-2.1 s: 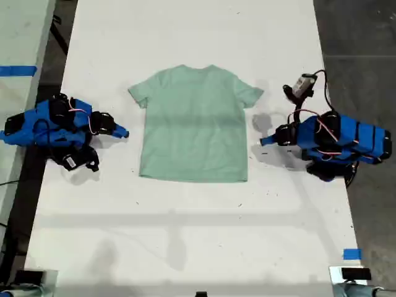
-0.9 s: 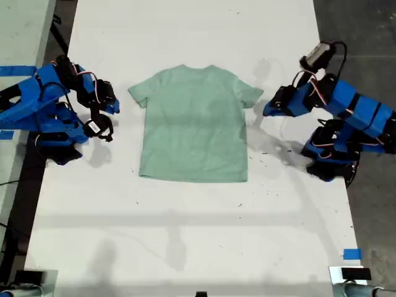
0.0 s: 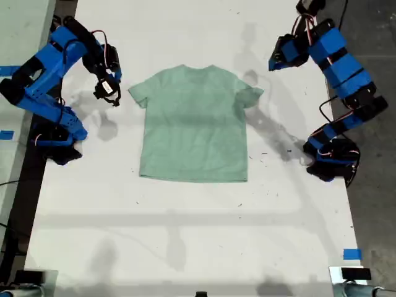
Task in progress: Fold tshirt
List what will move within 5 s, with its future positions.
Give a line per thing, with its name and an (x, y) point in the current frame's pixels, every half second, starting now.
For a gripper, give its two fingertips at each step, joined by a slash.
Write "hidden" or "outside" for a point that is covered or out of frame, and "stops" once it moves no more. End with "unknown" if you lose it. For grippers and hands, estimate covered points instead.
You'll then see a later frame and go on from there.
left gripper: (119, 80)/(116, 84) (120, 80)/(116, 84) (121, 81)/(117, 84) (121, 81)/(118, 84) (121, 82)/(118, 85) (122, 83)/(119, 86) (123, 84)/(119, 87) (128, 81)/(124, 84) (147, 74)/(133, 78) (166, 74)/(140, 79) (162, 84)/(147, 87)
right gripper: (269, 68)/(272, 69) (252, 76)/(272, 80) (245, 92)/(266, 94) (251, 93)/(258, 94) (235, 96)/(239, 98) (212, 101)/(218, 104) (191, 104)/(201, 109) (197, 94)/(221, 97) (219, 86)/(243, 89) (227, 89)/(250, 93) (230, 90)/(253, 94)

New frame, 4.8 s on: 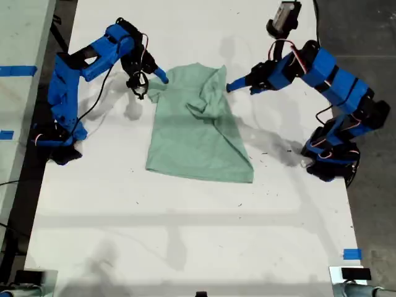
mint green t-shirt: (196, 125) (192, 123) (188, 120) (189, 119) (191, 122) (191, 122) (191, 122) (191, 122) (191, 122) (196, 123) (196, 123)
left gripper: (166, 82)/(144, 87) (156, 87)/(151, 88) (153, 80)/(151, 82) (177, 72)/(171, 74) (205, 89)/(182, 92) (186, 68)/(160, 70) (171, 108)/(146, 107) (175, 130)/(150, 128) stops
right gripper: (228, 88)/(251, 93) (233, 92)/(256, 97) (233, 92)/(256, 97) (234, 93)/(256, 97) (234, 95)/(257, 99) (234, 99)/(257, 102) (230, 119)/(253, 119) (228, 140)/(249, 137) (227, 148)/(245, 145) (234, 143)/(242, 142) (229, 140)/(232, 140)

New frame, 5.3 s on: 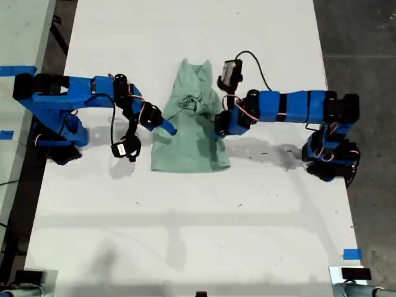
left gripper: (175, 132)/(151, 130) (173, 134)/(149, 130) (173, 133)/(149, 130) (170, 138)/(145, 135) (165, 147)/(141, 145) (162, 149)/(146, 148) (156, 148)/(151, 148) (164, 139)/(161, 139) (171, 138)/(158, 137) (177, 138)/(155, 135) (182, 140)/(153, 134)
right gripper: (215, 139)/(218, 139) (206, 145)/(214, 145) (201, 138)/(218, 139) (202, 135)/(224, 136) (210, 135)/(231, 136) (213, 135)/(232, 136) (215, 135)/(233, 136) (217, 135)/(235, 137) (219, 135)/(236, 137) stops

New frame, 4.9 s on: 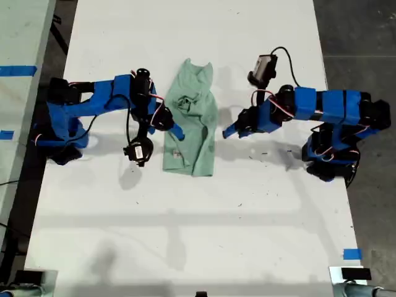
mint green t-shirt: (190, 119) (190, 119) (190, 119) (190, 119) (191, 125) (193, 135) (197, 126) (204, 103) stops
left gripper: (183, 138)/(153, 133) (180, 146)/(151, 140) (177, 154)/(154, 148) (173, 159)/(165, 158) (169, 164)/(166, 163) (167, 168)/(164, 167) (173, 136)/(169, 135) (183, 84)/(179, 84) (185, 83)/(163, 79) (152, 88)/(137, 87) (143, 109)/(129, 108)
right gripper: (224, 135)/(240, 137) (210, 145)/(229, 145) (201, 155)/(218, 153) (201, 164)/(208, 162) (208, 170)/(211, 168) (211, 175)/(214, 174) (217, 143)/(220, 142) (225, 87)/(228, 88) (223, 77)/(250, 82) (251, 84)/(267, 91) (254, 104)/(269, 109)

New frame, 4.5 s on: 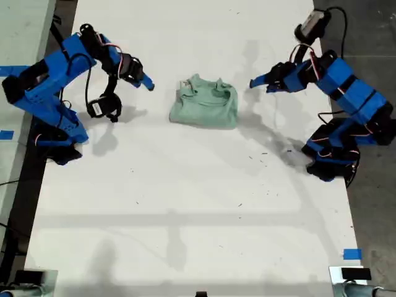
left gripper: (152, 88)/(137, 87) (143, 109)/(129, 108) (135, 131)/(121, 130) (127, 148)/(115, 147) stops
right gripper: (251, 84)/(267, 91) (254, 104)/(269, 109) (258, 124)/(271, 126) (260, 140)/(272, 140) stops

